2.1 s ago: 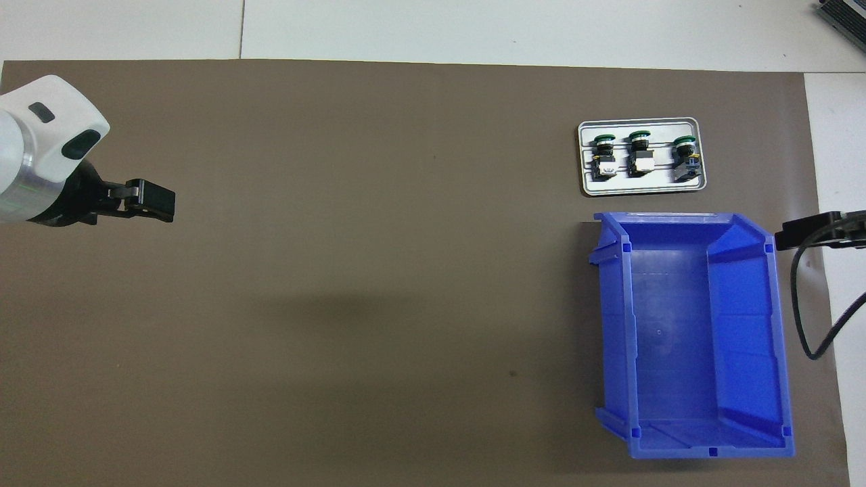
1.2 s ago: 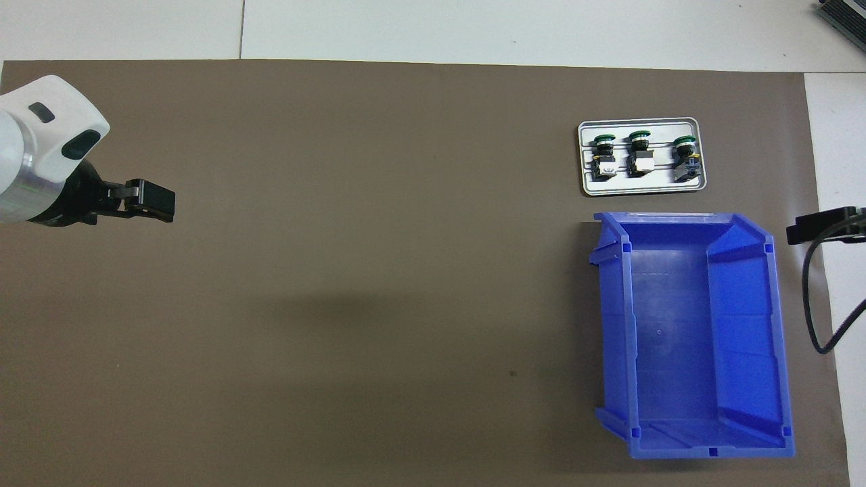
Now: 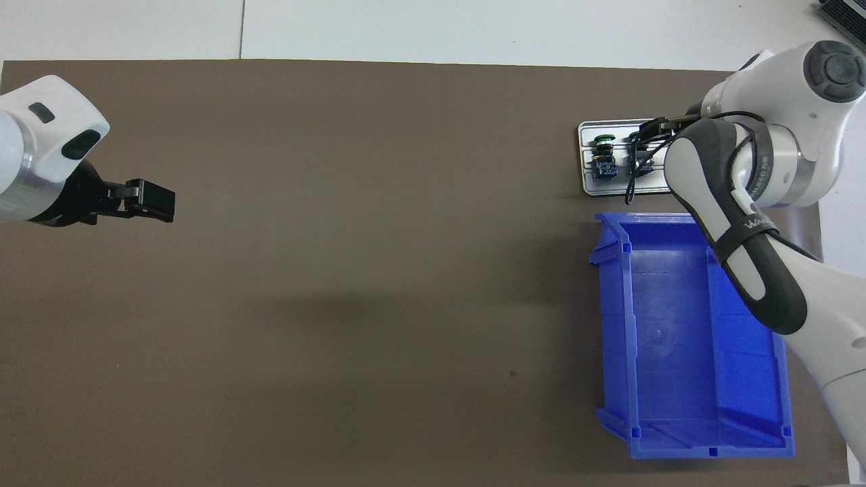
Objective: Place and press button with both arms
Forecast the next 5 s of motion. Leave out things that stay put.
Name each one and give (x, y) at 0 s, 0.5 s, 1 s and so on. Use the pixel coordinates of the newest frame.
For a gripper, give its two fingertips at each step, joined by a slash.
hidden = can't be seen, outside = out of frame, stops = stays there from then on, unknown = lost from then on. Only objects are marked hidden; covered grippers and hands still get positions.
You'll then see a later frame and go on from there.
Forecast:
green push button: (640, 153) (640, 153) (640, 153) (641, 146) (622, 140) (564, 155) (507, 169) hidden (396, 236) (393, 247) (392, 250)
robot's right gripper: (694, 135)/(646, 138) (671, 143)/(628, 145) (659, 150)/(624, 150) (649, 147)/(630, 147) (662, 123)/(644, 114) (627, 131)/(615, 111) (523, 171)/(517, 148) (441, 228)/(439, 206) (398, 249)/(397, 228) (398, 259)/(397, 238) (397, 265)/(395, 222)

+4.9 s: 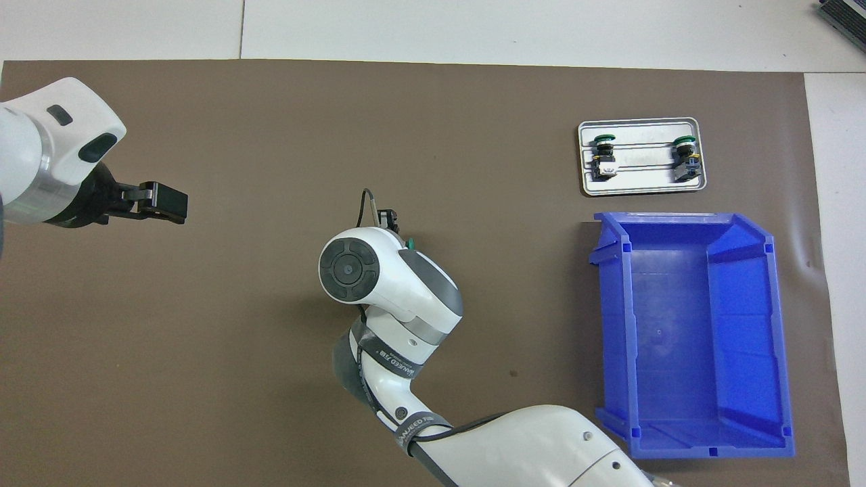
robot's left gripper: (177, 214)/(105, 214) (220, 204)/(151, 194) (319, 207)/(266, 179) (379, 225)/(346, 182) (407, 257)/(394, 214) (403, 262)/(399, 219) (407, 268)/(404, 228) (417, 273)/(413, 238) (413, 271)/(409, 236) stops
robot's right gripper: (397, 266)/(395, 231) (454, 215)/(446, 161) (602, 199)/(562, 155) (771, 213)/(707, 188) outside/(792, 207) (855, 237)/(777, 228) (855, 240)/(778, 239) (851, 241)/(774, 239) stops

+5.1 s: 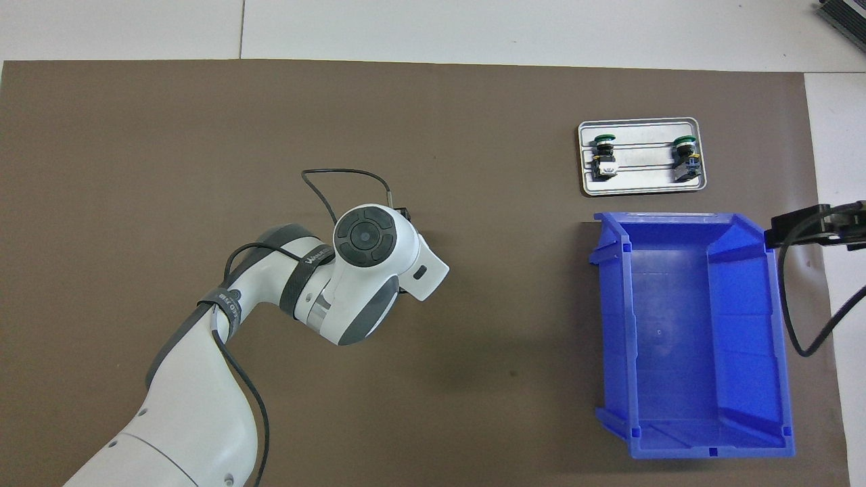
green push button: hidden hidden hidden hidden hidden (388, 208) (378, 210) (364, 226) (363, 236) (363, 247) (364, 245)
robot's left gripper: (411, 269)/(409, 234) (411, 266)/(409, 240) (411, 263)/(410, 244) (408, 253)/(406, 233) (405, 225)/(398, 207) (401, 204)/(393, 186) (386, 214)/(378, 196) (371, 233)/(363, 214) (374, 239)/(366, 221) (370, 246)/(362, 228) (374, 249)/(366, 231)

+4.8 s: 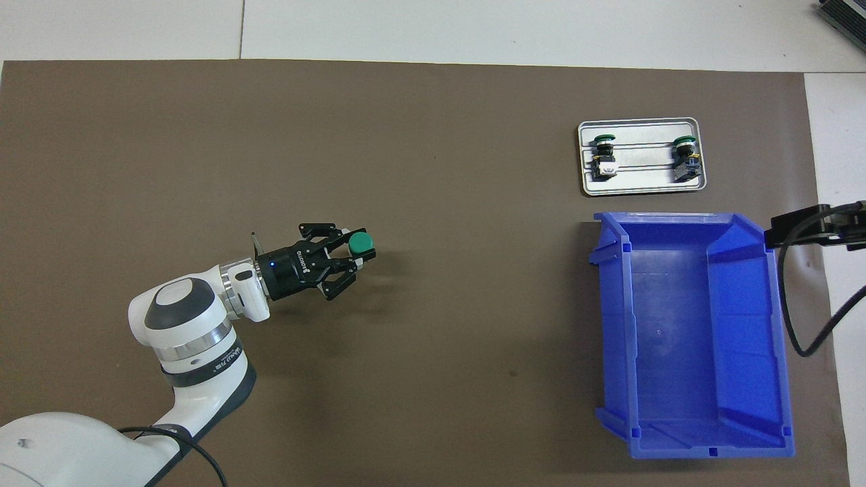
robot's left gripper: (372, 247)/(364, 230) (378, 247)/(370, 230) (387, 242)/(379, 225) (387, 246)/(379, 229) (385, 252)/(372, 225) (376, 246)/(360, 215) (372, 229)/(354, 198) (375, 211)/(349, 184) (380, 205)/(348, 181) (394, 215)/(359, 190) (377, 210)/(339, 175)

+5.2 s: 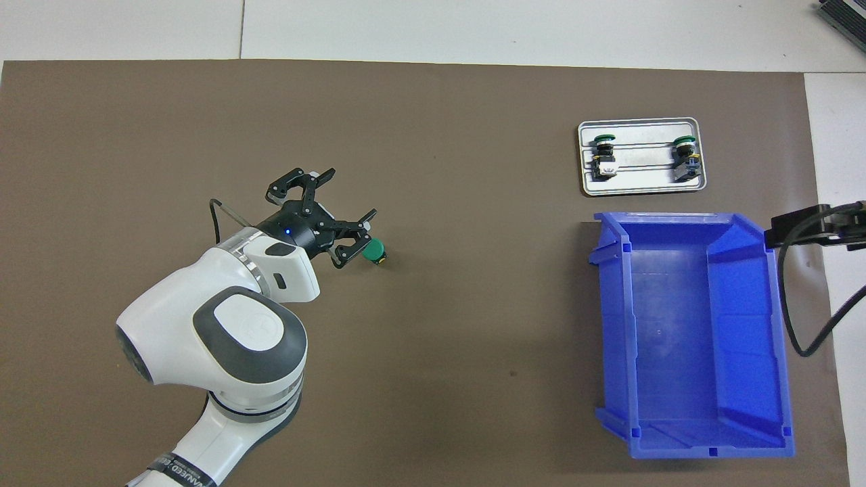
robot's left gripper: (370, 207)/(332, 170) (345, 192)/(305, 150) (288, 161)/(245, 109) (183, 128)/(137, 68) (62, 115)/(15, 47) (5, 128)/outside (15, 203)/(15, 128) (41, 228)/(15, 157) (64, 214)/outside (66, 196)/outside (62, 221)/outside

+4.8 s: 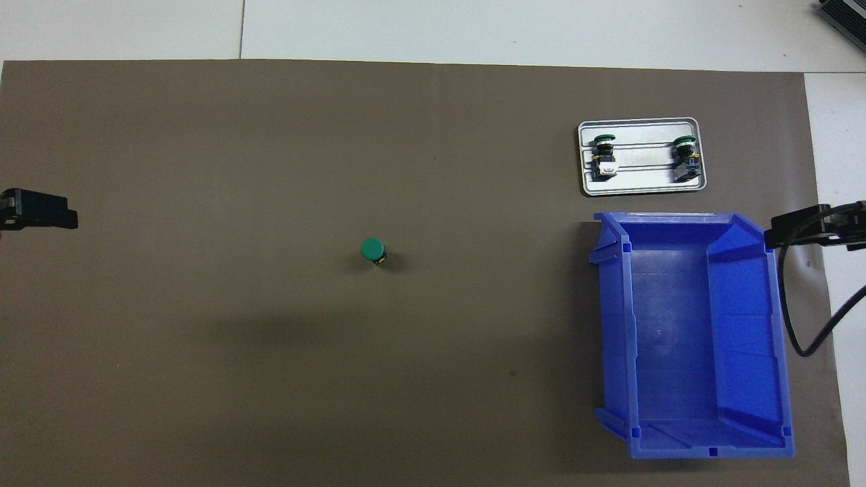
robot's left gripper: (66, 218)/outside (66, 224)/outside (125, 235)/(48, 234) (219, 239)/(156, 236) (308, 219)/(296, 220) (348, 226)/(348, 226) (367, 229)/(367, 229) (364, 227)/(363, 227) (371, 236)/(370, 236) (359, 207)/(359, 207) (358, 230)/(358, 230)

